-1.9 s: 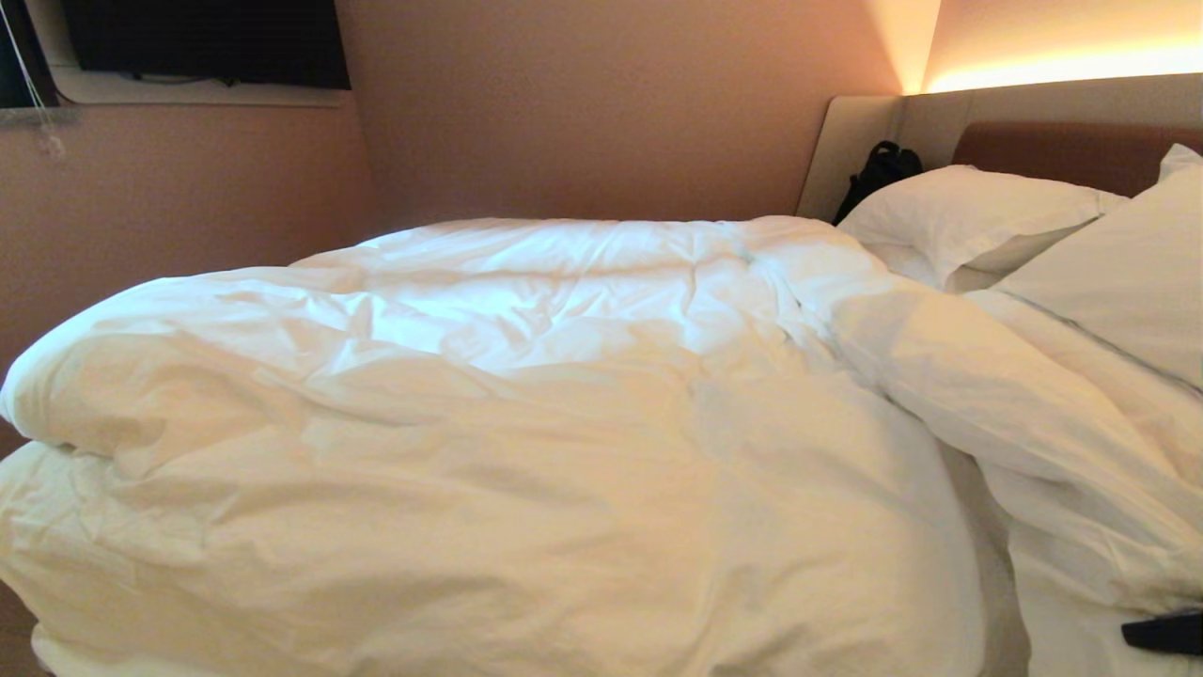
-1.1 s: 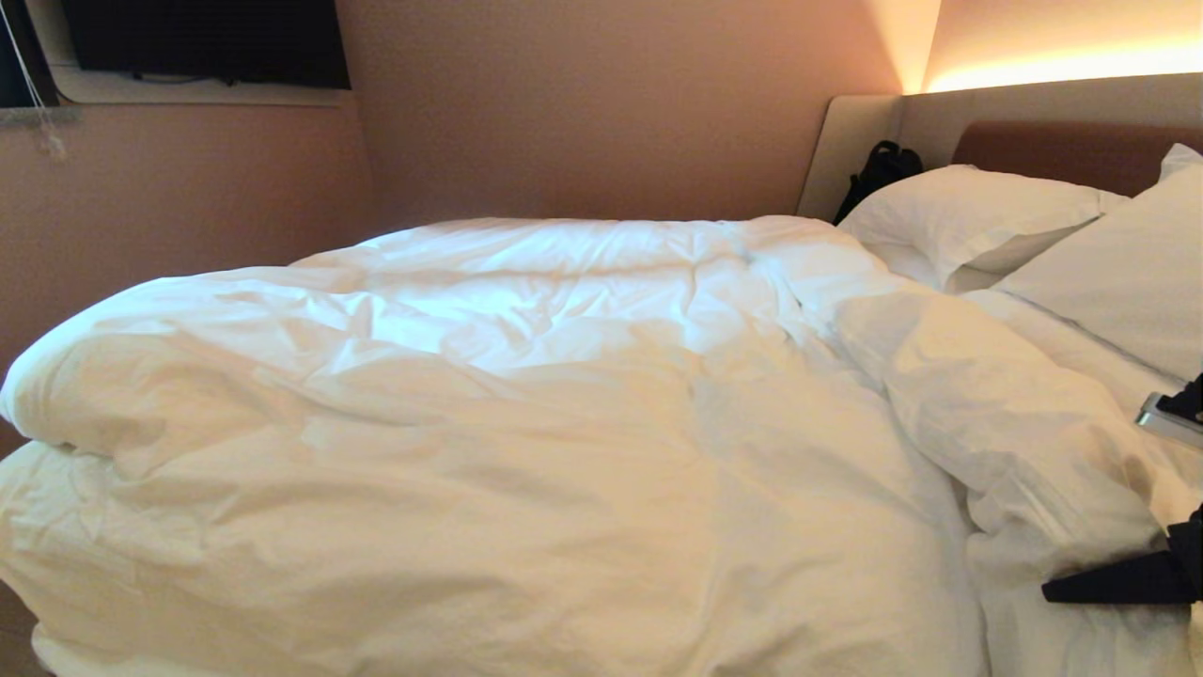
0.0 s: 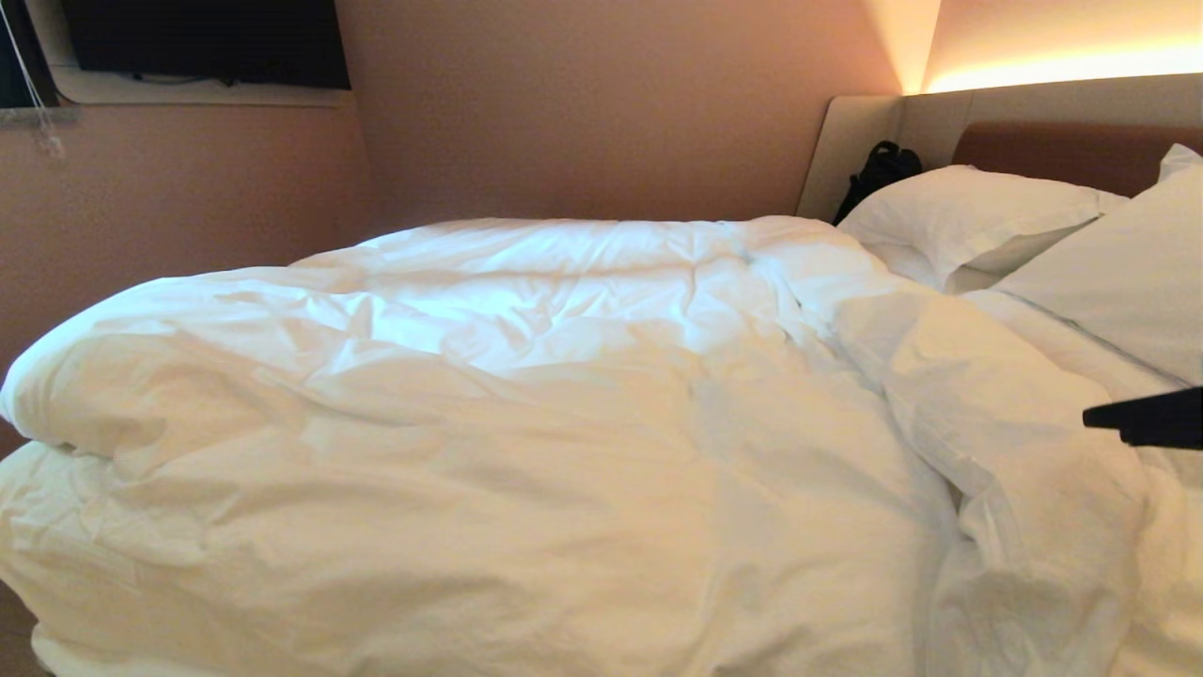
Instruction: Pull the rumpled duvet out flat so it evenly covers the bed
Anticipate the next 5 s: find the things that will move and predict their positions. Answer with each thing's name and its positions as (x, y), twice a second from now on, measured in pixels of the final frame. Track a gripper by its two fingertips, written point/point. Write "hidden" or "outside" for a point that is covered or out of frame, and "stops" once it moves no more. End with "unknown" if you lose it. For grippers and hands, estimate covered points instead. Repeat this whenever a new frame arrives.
robot's right gripper: (1085, 391)/(1116, 404) (957, 266)/(957, 266) (851, 303)/(851, 303) (846, 320)/(876, 315) (854, 333)/(923, 316) (862, 352)/(942, 328) (870, 362)/(954, 336) (895, 347)/(929, 338) (908, 320)/(910, 319) (865, 301)/(867, 301) (849, 286)/(852, 286)

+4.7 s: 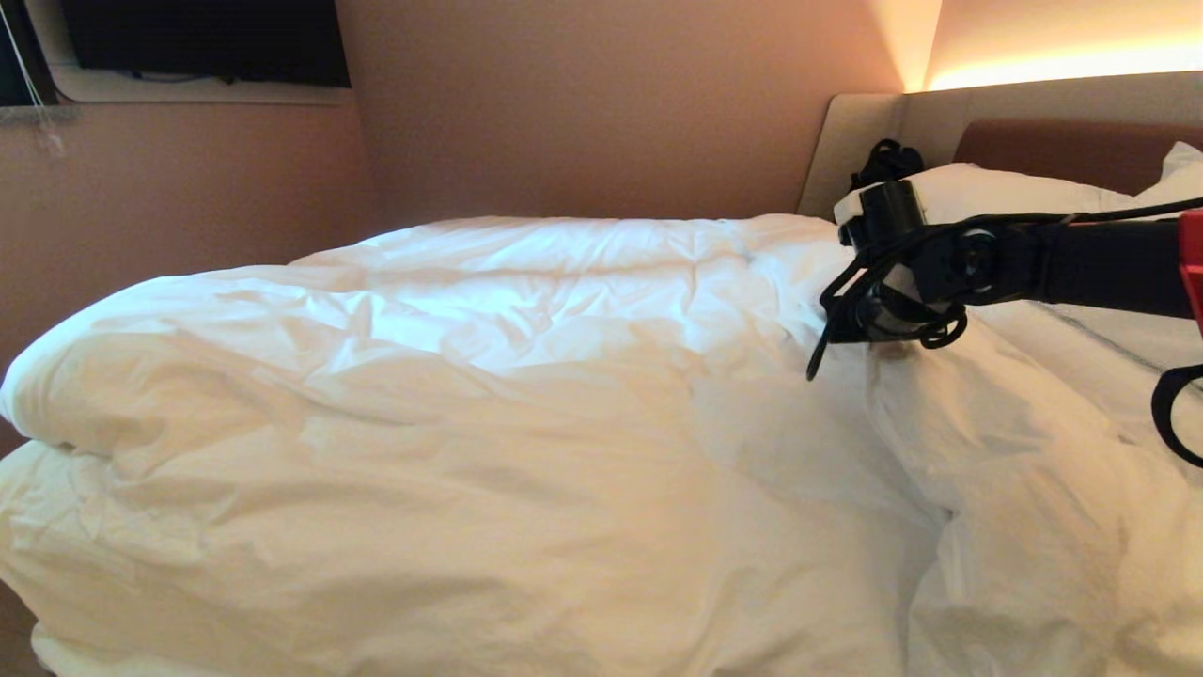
robot's right gripper: (848, 303)/(851, 303) (865, 273)/(868, 273) (860, 308)/(862, 308) (842, 340)/(878, 339) (861, 273)/(933, 274) (974, 318)/(974, 318) (1005, 416)/(1006, 416) (1055, 468)/(1055, 468) (1145, 550)/(1146, 550) (1156, 663)/(1157, 663) outside

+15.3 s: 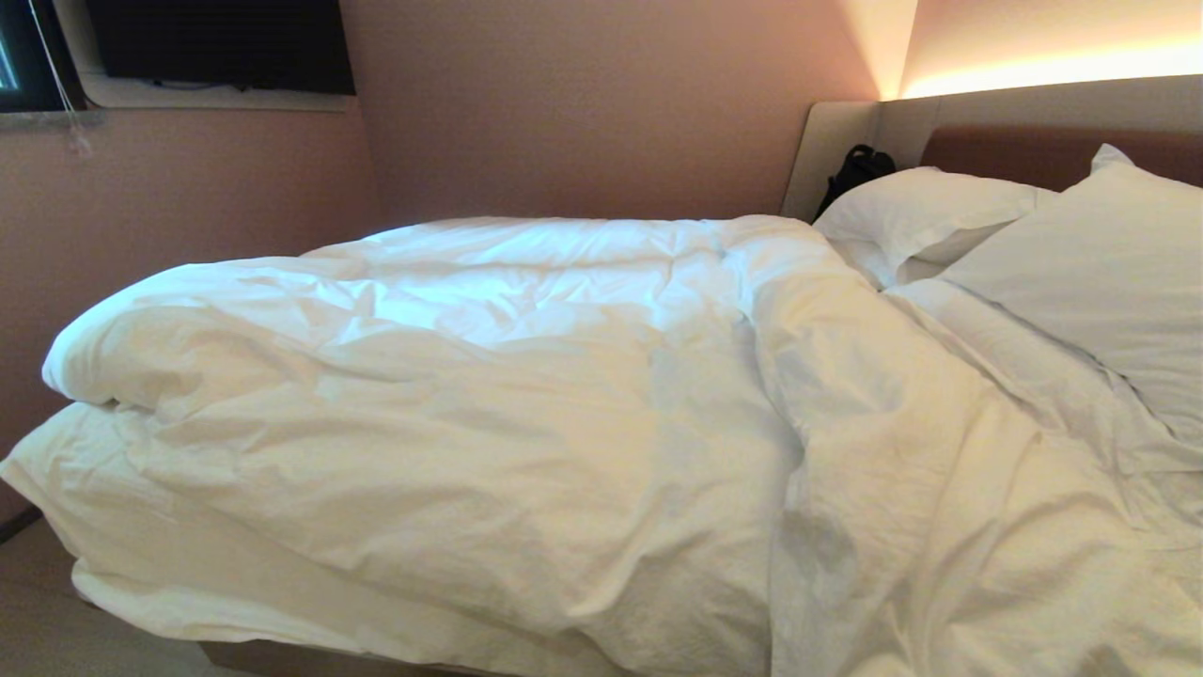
robot's right gripper: outside (953, 603)/(1017, 589) (913, 617)/(983, 583) (876, 579)/(961, 562) (853, 474)/(943, 477) (836, 409)/(930, 420) (843, 529)/(943, 535) (886, 655)/(993, 650) (864, 634)/(962, 624) (793, 548)/(881, 534) (852, 553)/(852, 553)

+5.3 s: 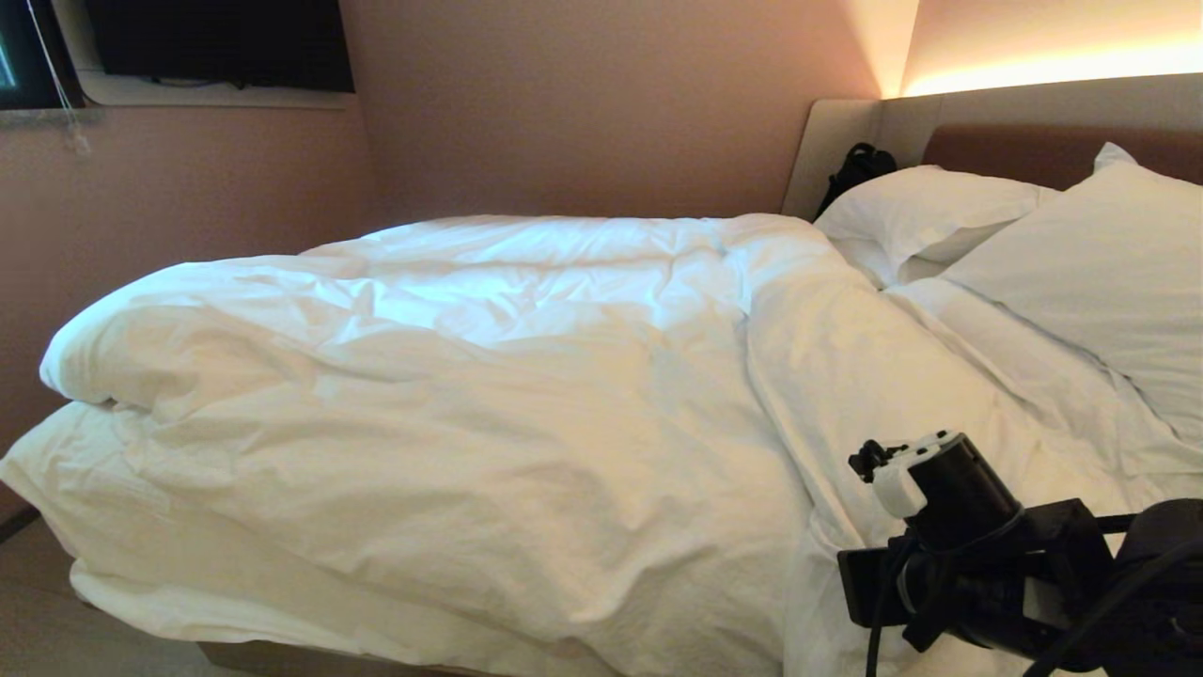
robot's right gripper: (844, 555)/(844, 554) (821, 561)/(821, 561) (792, 583)/(792, 583) (794, 546)/(794, 546) (785, 509)/(785, 508) (786, 503)/(821, 498) (771, 498)/(850, 489) (759, 495)/(850, 488) (758, 498)/(846, 493) (801, 495)/(804, 495) (799, 492)/(799, 492)

